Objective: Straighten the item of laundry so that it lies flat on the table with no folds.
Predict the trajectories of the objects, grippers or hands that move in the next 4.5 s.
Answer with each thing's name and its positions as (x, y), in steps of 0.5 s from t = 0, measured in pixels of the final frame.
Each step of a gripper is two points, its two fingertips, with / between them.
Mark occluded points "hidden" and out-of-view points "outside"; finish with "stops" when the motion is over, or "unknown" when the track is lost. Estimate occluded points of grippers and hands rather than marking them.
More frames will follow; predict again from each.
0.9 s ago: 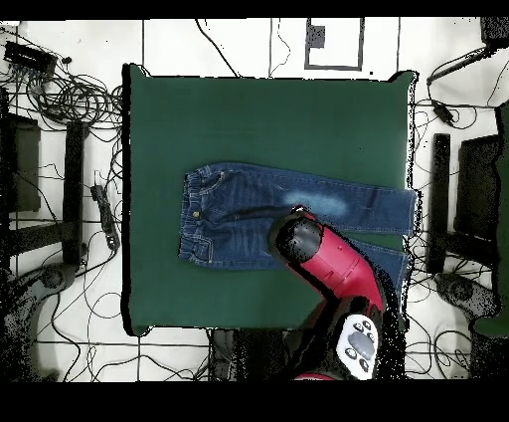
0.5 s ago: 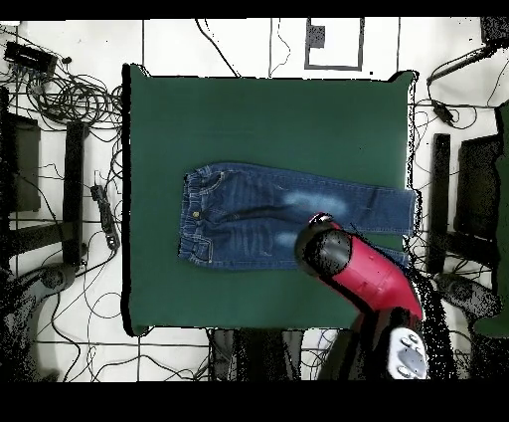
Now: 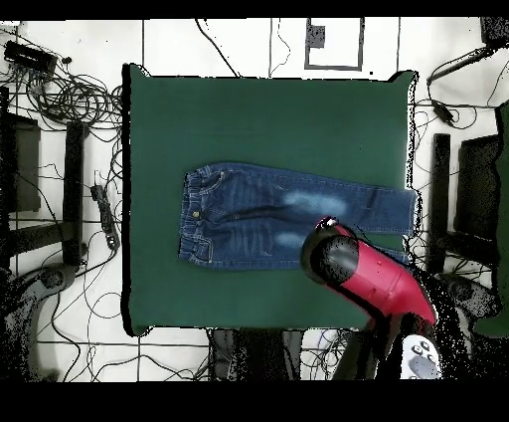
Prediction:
gripper: (337, 227)/(350, 238) (308, 217)/(321, 226) (274, 212)/(287, 221) (238, 212)/(248, 223) (226, 214)/(232, 227) (227, 213)/(231, 227) (227, 211)/(230, 226) (227, 211)/(229, 225) stops

